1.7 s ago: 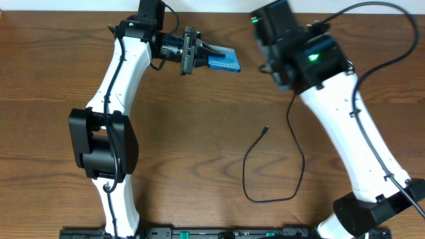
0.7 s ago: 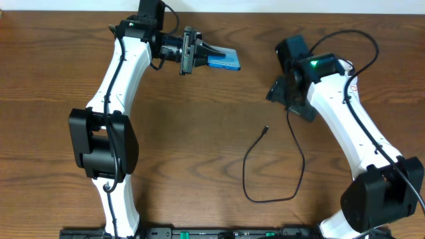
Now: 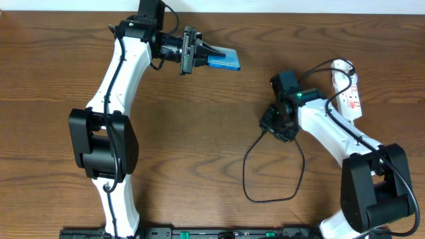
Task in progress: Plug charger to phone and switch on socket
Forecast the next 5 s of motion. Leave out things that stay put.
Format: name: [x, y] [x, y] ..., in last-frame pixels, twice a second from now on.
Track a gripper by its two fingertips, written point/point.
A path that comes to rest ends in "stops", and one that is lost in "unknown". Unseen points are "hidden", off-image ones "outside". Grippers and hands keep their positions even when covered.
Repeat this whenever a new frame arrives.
blue-screen smartphone: [223, 58] [223, 58] [223, 58] [223, 58] [223, 58] [223, 58] [223, 58] [223, 58] [223, 58] [223, 50] [226, 30]
black charging cable: [290, 135] [290, 135] [290, 135] [290, 135] [290, 135] [290, 135] [290, 135] [290, 135] [289, 133] [288, 129] [284, 125]
robot's left gripper: [224, 57]/[224, 55] [224, 57]/[224, 56] [224, 57]/[224, 56] [224, 57]/[224, 55] [224, 57]/[224, 55] [224, 57]/[224, 55] [224, 57]/[224, 55] [224, 57]/[224, 55] [224, 57]/[224, 55] [224, 52]/[224, 50] [227, 25]/[227, 24]
robot's right gripper: [264, 128]/[275, 135] [261, 130]/[271, 137] [261, 131]/[270, 139] [260, 132]/[268, 139] [260, 132]/[268, 138] [259, 132]/[267, 138] [261, 133]/[265, 137] [262, 133]/[264, 134] [259, 132]/[259, 132] [265, 109]/[265, 109] [241, 111]/[241, 111]

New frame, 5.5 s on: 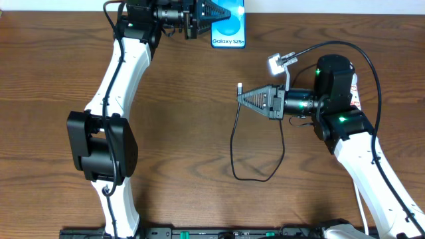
blue-screen smartphone: [228, 17] [246, 16] [245, 18] [245, 20] stops
black charging cable: [278, 118] [275, 114] [274, 111] [273, 108] stops
robot's left gripper: [229, 14]/[230, 13] [247, 10]/[247, 9] [246, 9]/[246, 9] [247, 12]/[247, 11] stops
robot's right gripper: [239, 97]/[239, 97] [240, 87]/[240, 87] [243, 79]/[243, 79] [243, 76]/[243, 76] [242, 71]/[242, 71] [240, 69]/[240, 69] [235, 73]/[235, 73] [235, 72]/[235, 72] [238, 70]/[238, 70] stops

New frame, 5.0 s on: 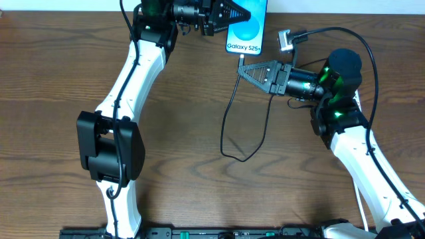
blue-screen smartphone: [247, 23] [247, 23] [247, 23] [247, 23] [247, 23] [247, 23] [246, 22] [246, 21] [245, 23] [237, 23] [230, 34]
robot's left gripper: [249, 15]/[249, 14] [249, 15]/[249, 14] [249, 15]/[249, 14] [249, 15]/[249, 14] [249, 15]/[249, 14] [249, 15]/[249, 14] [249, 14]/[249, 14] [248, 13]/[249, 12] [248, 16]/[248, 15] [235, 12]/[235, 11] [233, 20]/[233, 20]
robot's right gripper: [239, 70]/[239, 70] [239, 70]/[239, 70] [239, 70]/[239, 70] [239, 70]/[239, 70] [240, 69]/[240, 69] [241, 68]/[241, 68] [241, 67]/[241, 67] [242, 65]/[242, 65] [245, 59]/[246, 60] [243, 62]/[249, 73] [247, 78]/[263, 92]

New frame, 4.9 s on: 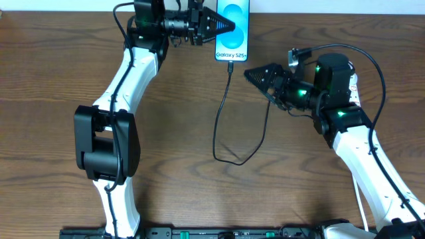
blue-screen smartphone: [232, 27] [221, 60] [224, 86] [226, 91] [228, 97] [226, 99] [225, 100] [224, 102] stops
black charging cable: [268, 109] [267, 119] [268, 130] [269, 132] [272, 134] stops
robot's left gripper: [233, 24]/[233, 23] [219, 58]/[219, 58] [229, 88]/[229, 88] [227, 91]/[227, 91] [230, 99]/[231, 99] [227, 99]/[228, 99] [226, 101]/[227, 101] [222, 103]/[228, 101] [215, 103]/[230, 98] [206, 101]/[226, 96] [169, 91]/[194, 85]
robot's right gripper: [246, 75]/[261, 89] [253, 87]/[272, 100] [253, 97]/[272, 108] [255, 98]/[276, 109] [255, 98]/[276, 109] [255, 98]/[276, 109] [255, 98]/[276, 110] [255, 99]/[276, 111] [255, 102]/[276, 114] [259, 110]/[282, 122] [260, 115]/[285, 126]

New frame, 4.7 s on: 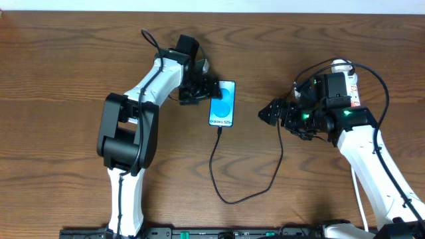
robot's left gripper: [198, 102]/[221, 97] [145, 76]/[172, 68] [138, 79]/[166, 70] stops
robot's right gripper: [260, 114]/[284, 125] [260, 120]/[285, 131] [325, 78]/[358, 98] [388, 66]/[410, 95] [364, 91]/[382, 117] [366, 89]/[382, 115] [360, 88]/[377, 113] [358, 87]/[374, 113] [358, 88]/[373, 114] [351, 90]/[366, 116] [372, 85]/[394, 116]

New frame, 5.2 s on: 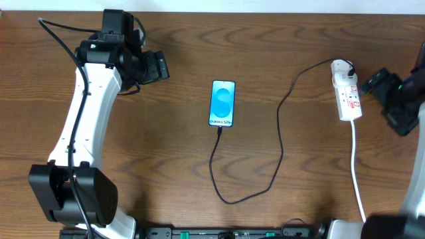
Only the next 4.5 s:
robot's left gripper: [138, 80]/[166, 71] [138, 80]/[166, 71] [138, 80]/[166, 71] [138, 80]/[166, 71] [138, 80]/[166, 71] [138, 80]/[166, 71] [138, 80]/[166, 71] [138, 80]/[166, 71] [135, 80]/[164, 72] [127, 108]/[159, 100]
robot's right gripper: [363, 91]/[389, 121] [340, 142]/[374, 164] [335, 161]/[370, 185] [318, 145]/[354, 153] [308, 137]/[347, 135] [299, 137]/[336, 131] stops

